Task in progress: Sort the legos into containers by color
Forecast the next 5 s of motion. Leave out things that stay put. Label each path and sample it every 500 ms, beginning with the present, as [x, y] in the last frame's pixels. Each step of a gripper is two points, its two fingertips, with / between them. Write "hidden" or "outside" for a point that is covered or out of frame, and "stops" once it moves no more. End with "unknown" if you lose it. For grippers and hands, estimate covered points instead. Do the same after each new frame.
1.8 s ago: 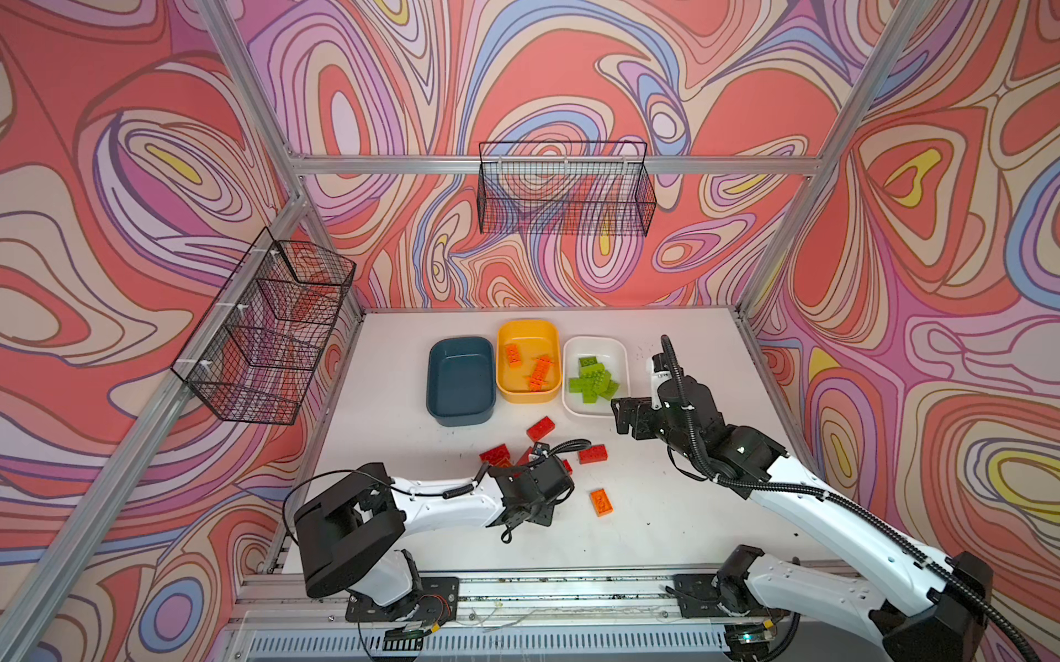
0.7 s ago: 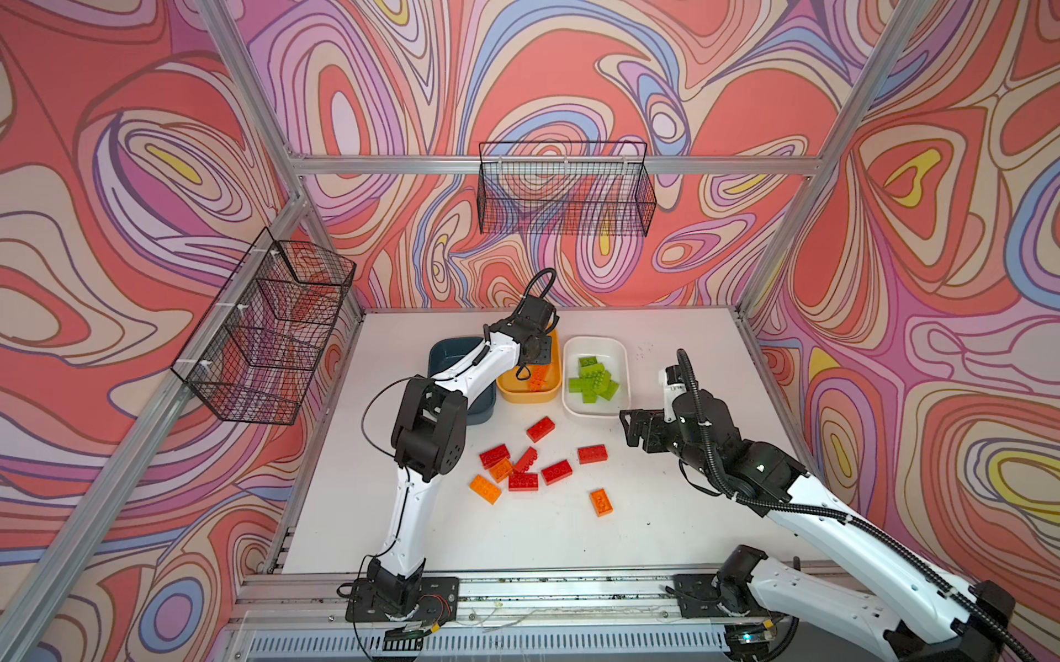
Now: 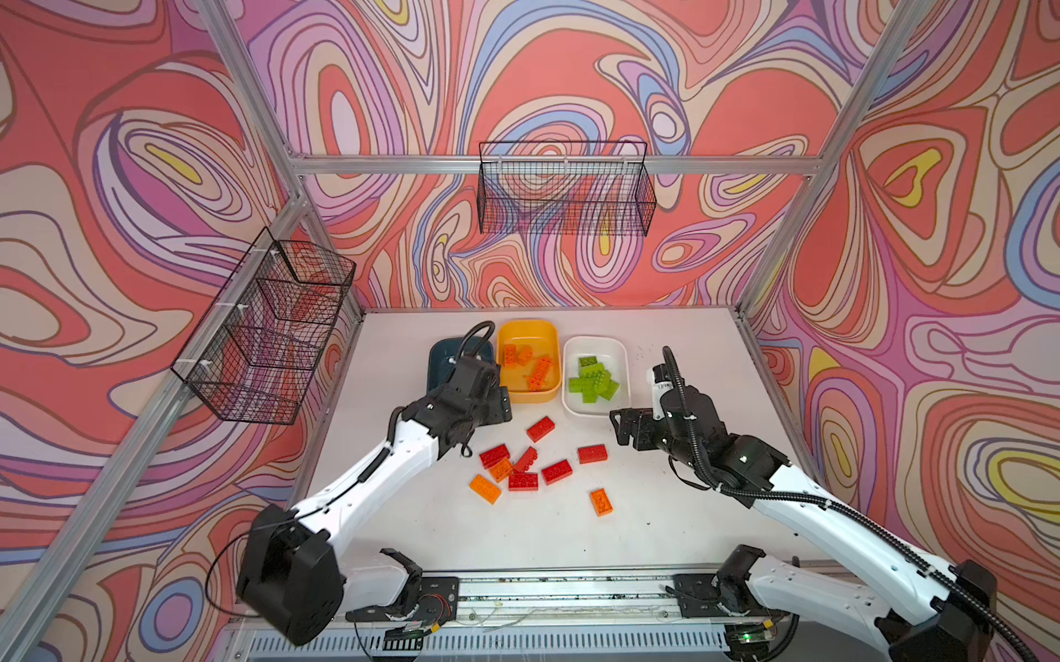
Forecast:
left gripper: [505, 392]/[507, 420] [499, 441]/[501, 467] [495, 480]/[498, 505] [499, 478]/[502, 503] [501, 475]/[503, 499] [499, 476]/[499, 499] [493, 482]/[490, 502] [486, 490]/[478, 508] [483, 494]/[468, 509] [483, 484]/[464, 496] [486, 451]/[469, 465]

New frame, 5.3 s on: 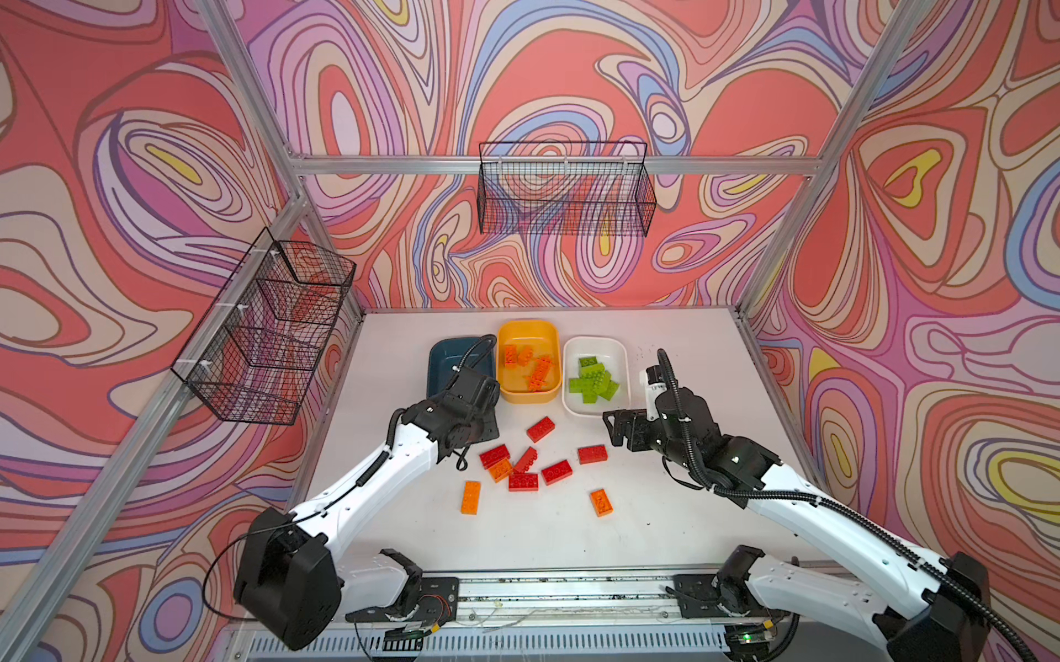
orange lego brick: [470, 496] [470, 496] [470, 496] [471, 496] [472, 495] hidden hidden [540, 343] stops
left gripper: [495, 424]/[477, 437] [492, 455]/[469, 463] [489, 485]/[462, 490] [485, 495]/[462, 497] [505, 445]/[488, 448] [542, 359]/[525, 363] [547, 345]/[534, 358] [521, 407]/[518, 432] [475, 470]/[477, 495] [454, 486]/[459, 511] [453, 488]/[457, 512]
right gripper: [603, 415]/[611, 444] [604, 418]/[612, 447] [604, 421]/[613, 450] [606, 422]/[614, 450] [608, 421]/[615, 449] [614, 419]/[621, 448] [619, 417]/[625, 446] [601, 420]/[608, 446] [543, 435]/[552, 460] [508, 448]/[518, 471] [501, 455]/[512, 476]

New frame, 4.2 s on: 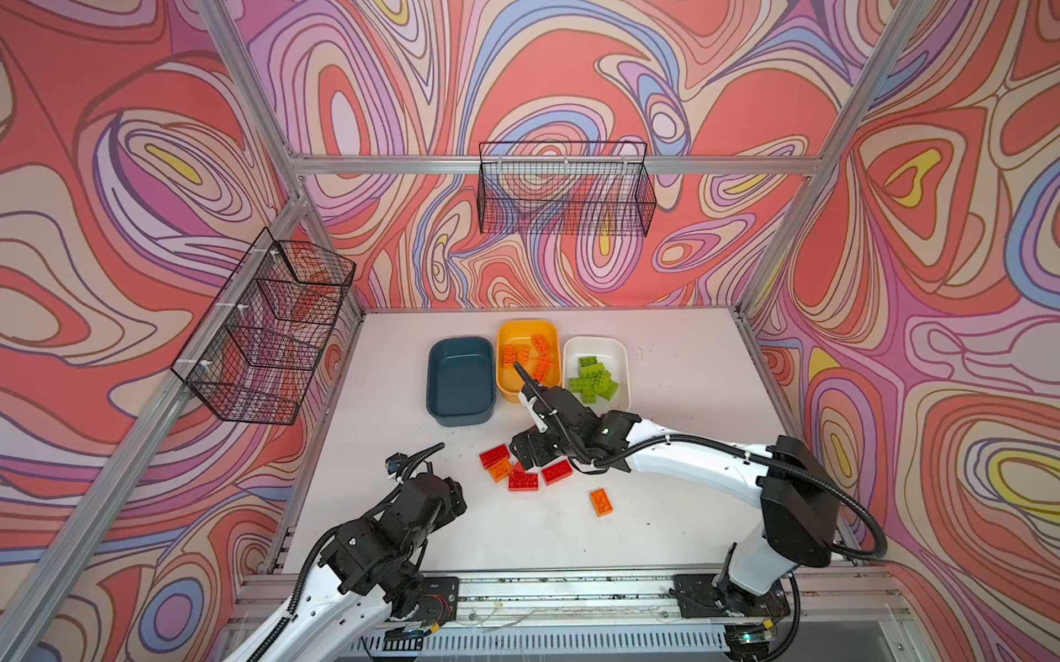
orange lego brick: [500, 470] hidden hidden hidden hidden hidden hidden [530, 367] stops
left gripper: [455, 485]/[460, 510] [454, 487]/[458, 511] [452, 488]/[456, 513] [451, 490]/[454, 515] [464, 474]/[469, 500] [492, 443]/[496, 471] [501, 433]/[505, 462] [508, 433]/[510, 463] [507, 444]/[509, 474] [496, 459]/[498, 488] [496, 461]/[498, 490]
right gripper: [512, 444]/[522, 468] [505, 451]/[516, 473] [499, 458]/[510, 478] [492, 465]/[504, 483] [516, 410]/[523, 426] [528, 365]/[534, 380] [536, 348]/[542, 369] [561, 380]/[567, 406] [591, 458]/[598, 484] [591, 492]/[600, 516] [591, 497]/[600, 517]

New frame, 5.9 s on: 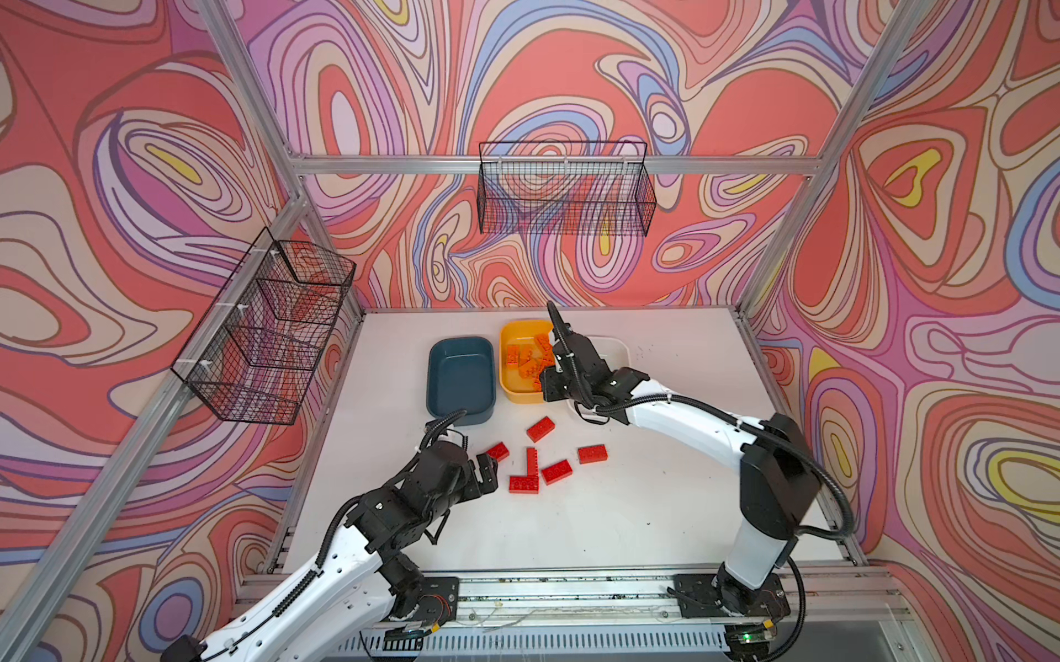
left gripper: [492, 460]/[494, 490] [504, 450]/[507, 477] [517, 440]/[520, 465] [519, 440]/[504, 463] [514, 450]/[480, 470] [508, 450]/[483, 468] [503, 451]/[485, 467] [500, 453]/[485, 467] [488, 430]/[474, 443] [474, 387]/[461, 398] [467, 360]/[450, 369]
right gripper: [547, 379]/[552, 396] [553, 385]/[560, 405] [560, 391]/[568, 415] [583, 421]/[595, 447] stops

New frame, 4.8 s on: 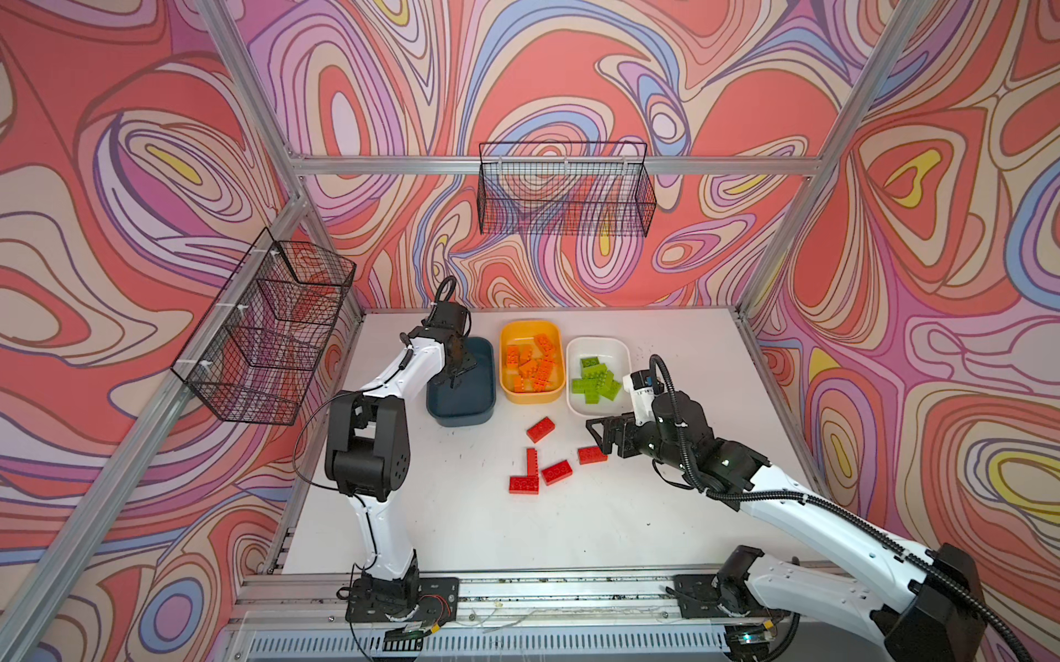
left gripper: [465, 361]/[452, 369] [469, 359]/[447, 369] [489, 367]/[470, 383] [518, 399]/[516, 424] [530, 445]/[527, 471] [554, 436]/[546, 460] [555, 427]/[546, 446] [549, 427]/[542, 442] [542, 429]/[536, 444] [521, 419]/[514, 433] [475, 387]/[466, 399]

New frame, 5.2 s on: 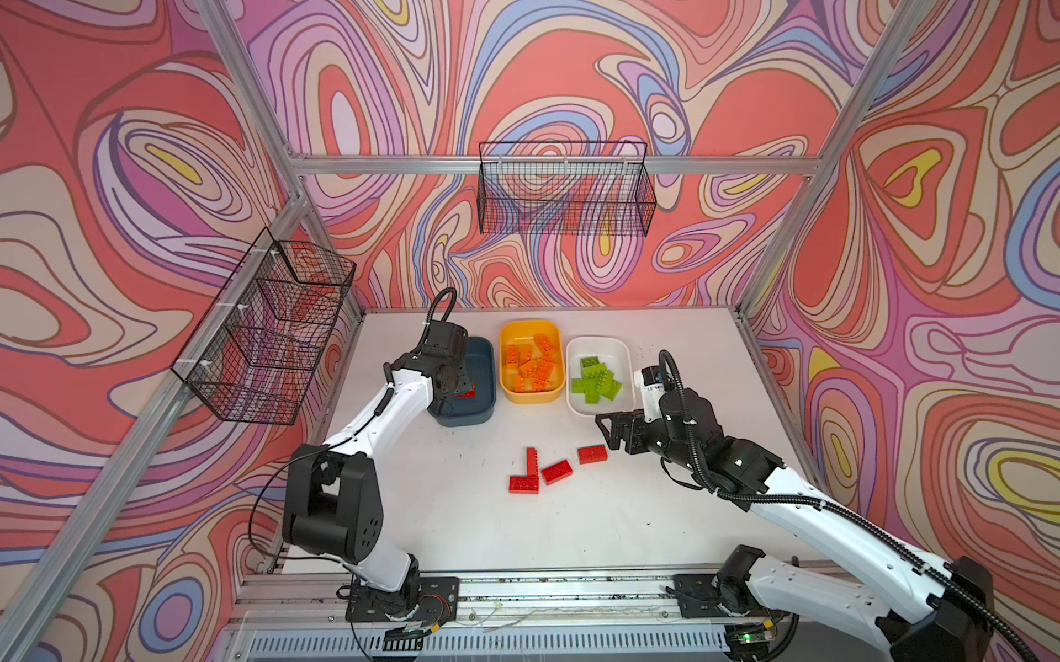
red lego brick: [532, 462] [532, 462] [532, 462] [532, 462] [532, 462] [532, 462] [532, 462] [529, 451] [498, 408] [475, 377] [479, 379]
left gripper: [457, 374]/[447, 386] [474, 362]/[449, 372] [510, 403]/[501, 423] [530, 425]/[523, 447] [540, 436]/[524, 453] [545, 448]/[523, 456] [541, 456]/[524, 459] [539, 448]/[524, 449] [505, 402]/[492, 407] [483, 366]/[467, 376] [494, 362]/[469, 377]

